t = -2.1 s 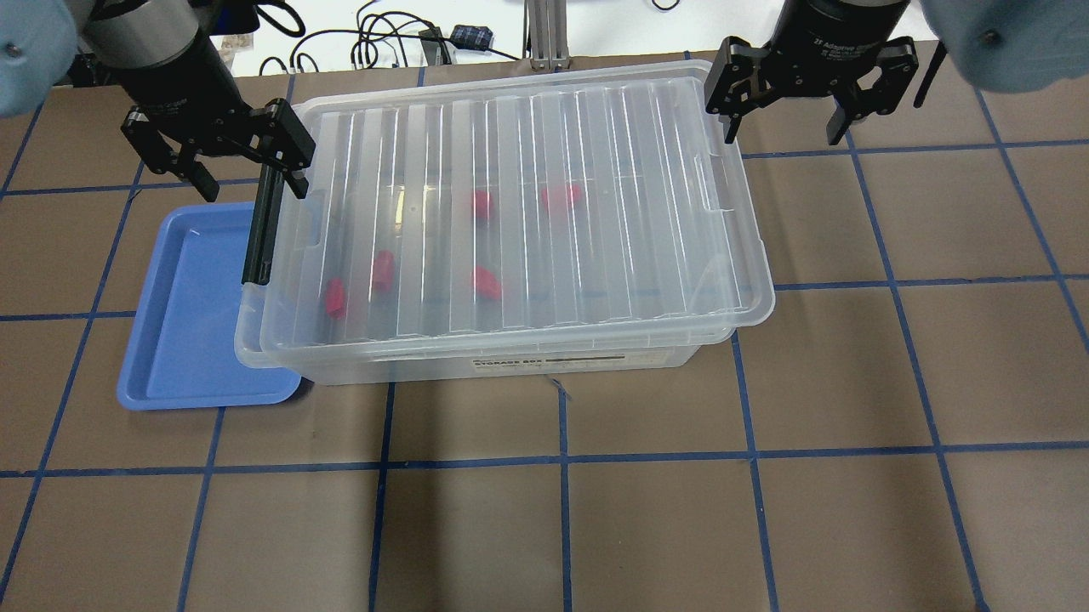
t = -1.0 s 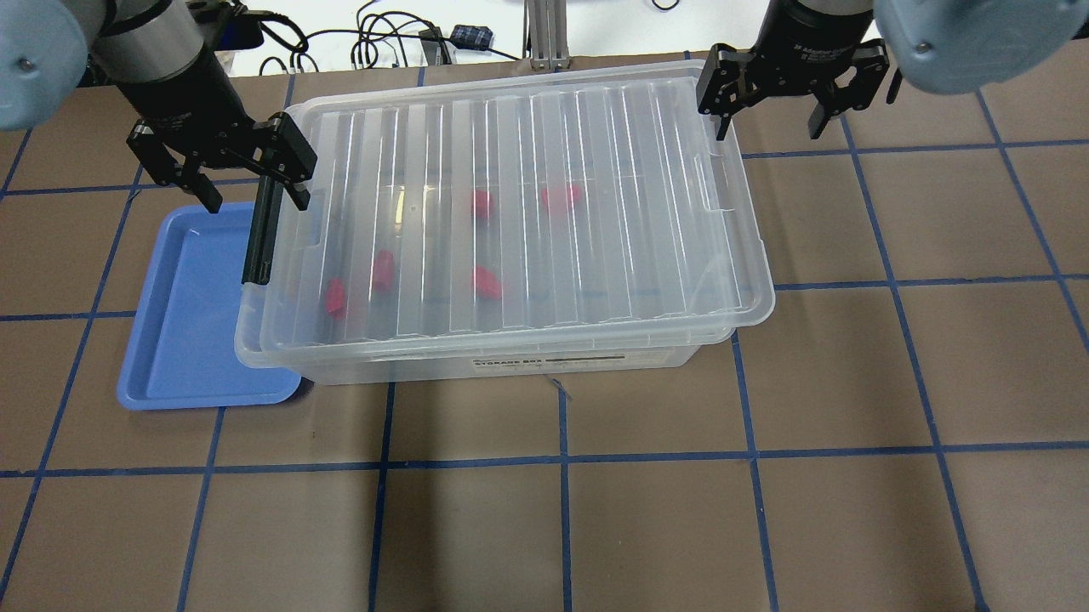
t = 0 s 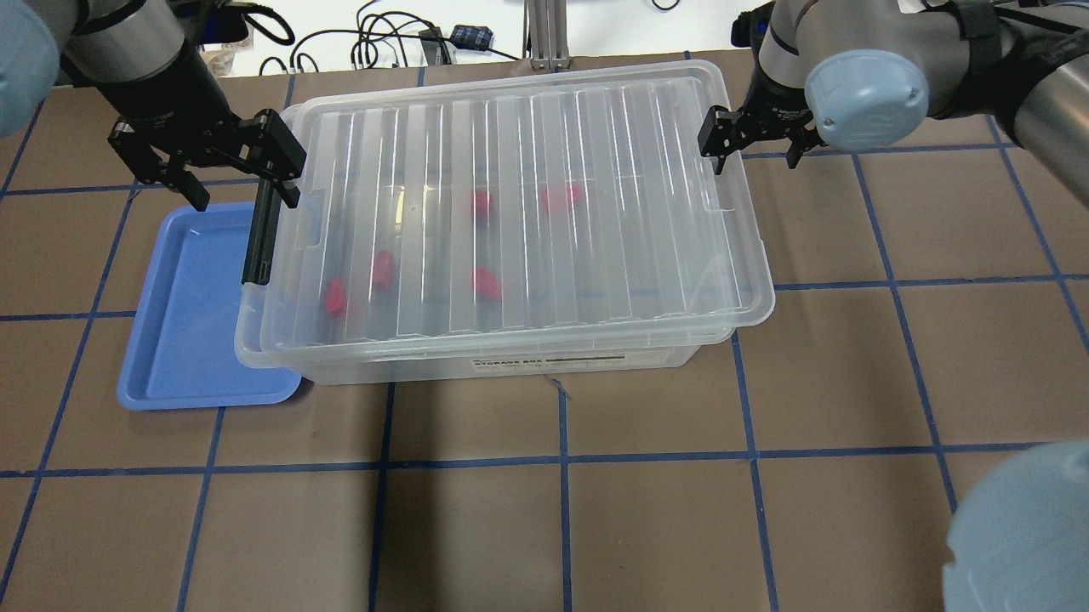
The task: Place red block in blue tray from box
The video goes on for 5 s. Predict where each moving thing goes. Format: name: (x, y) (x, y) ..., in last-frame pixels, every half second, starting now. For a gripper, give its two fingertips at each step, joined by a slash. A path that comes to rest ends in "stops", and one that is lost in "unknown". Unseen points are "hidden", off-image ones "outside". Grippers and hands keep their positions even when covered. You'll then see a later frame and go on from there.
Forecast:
clear plastic box lid: (509, 206) (550, 203) (609, 200) (644, 199) (656, 198) stops
robot's left gripper: (210, 206)/(293, 202) (208, 206)/(291, 202) (219, 200)/(299, 196) (248, 200)/(316, 196) (289, 229)/(337, 226) (314, 245)/(349, 243) (331, 254)/(364, 252) (344, 269)/(375, 267) (357, 272)/(387, 270) (363, 273)/(394, 272) (366, 279)/(396, 278)
robot's right gripper: (720, 167)/(788, 163) (761, 161)/(829, 156) (827, 156)/(898, 153) (868, 161)/(940, 158) (884, 161)/(957, 159) (888, 152)/(962, 151) (893, 118)/(976, 113) (889, 114)/(986, 110) (749, 128)/(844, 131) (719, 140)/(813, 142) (720, 139)/(814, 141)

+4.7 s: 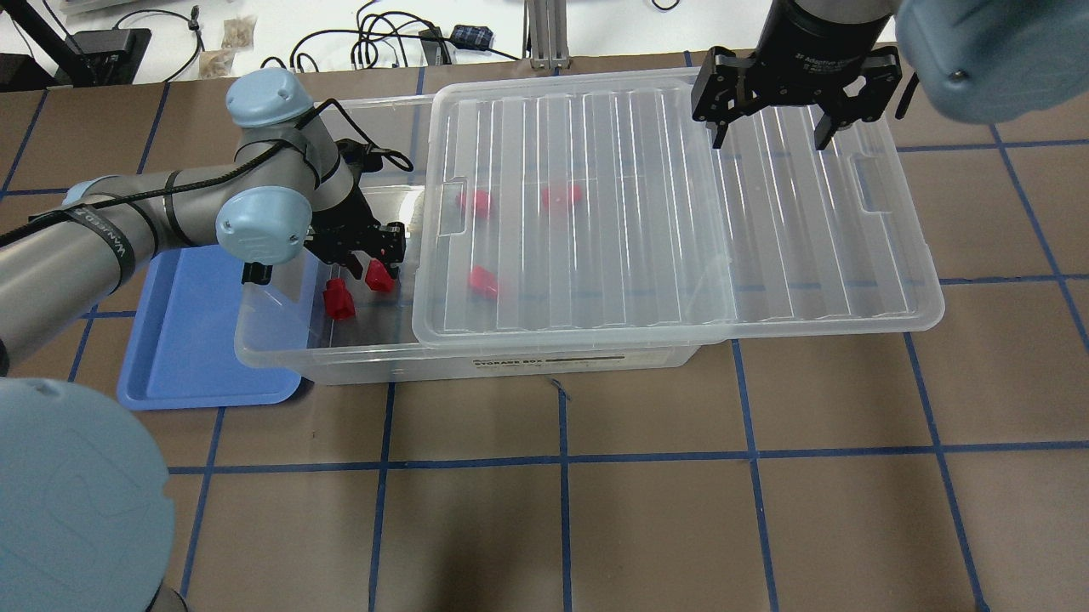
red block: (381, 270) (380, 272) (379, 268) (369, 256) (331, 219) (267, 187) (151, 200) (144, 256) (181, 288) (207, 296) (211, 296)
robot's left gripper: (364, 275)/(394, 274) (366, 280)/(396, 279) (374, 282)/(389, 281) (368, 267)/(384, 267) (338, 238)/(355, 238) (268, 191)/(288, 191) (125, 205)/(144, 205) (124, 270)/(140, 269) (177, 305)/(191, 305) (197, 306)/(211, 305) (203, 306)/(216, 305)

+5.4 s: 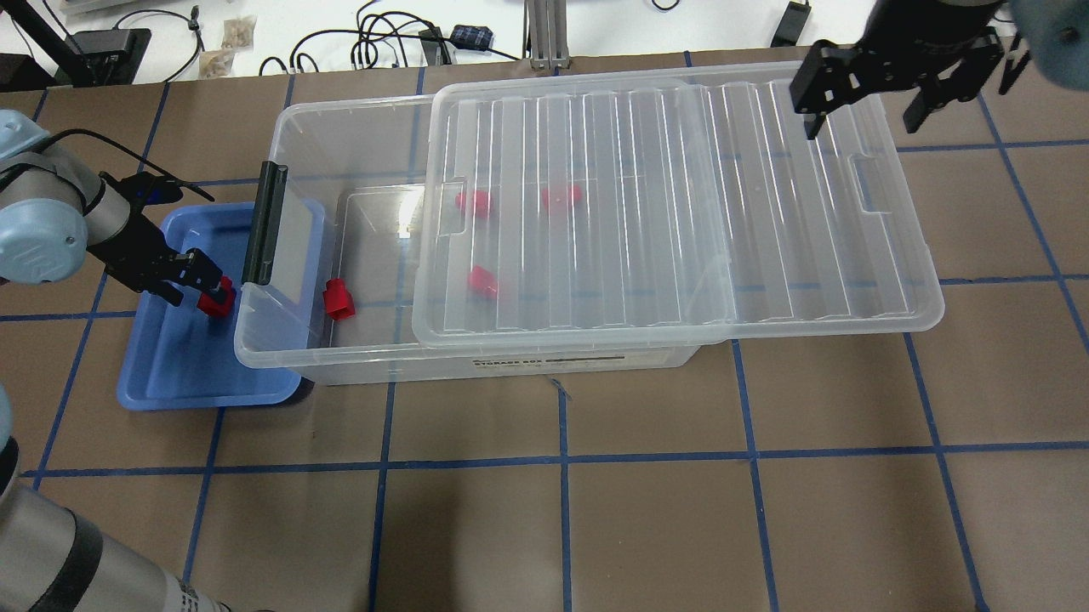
clear plastic box lid: (662, 197) (662, 197) (662, 197) (659, 198) (629, 201) (590, 203) (545, 206) (515, 207) stops
robot's left gripper: (191, 304)/(221, 302) (148, 280)/(201, 278) (98, 223)/(162, 223) (126, 187)/(205, 184) (143, 188)/(230, 177) (207, 212)/(292, 205) (207, 223)/(294, 219) stops
robot's right gripper: (809, 132)/(901, 127) (914, 152)/(994, 144) (912, 180)/(983, 168) (908, 186)/(977, 173) (879, 189)/(946, 181) (834, 188)/(901, 182) (771, 188)/(839, 186) (757, 183)/(825, 180) (784, 139)/(864, 137) (779, 141)/(871, 145) (772, 145)/(865, 150)

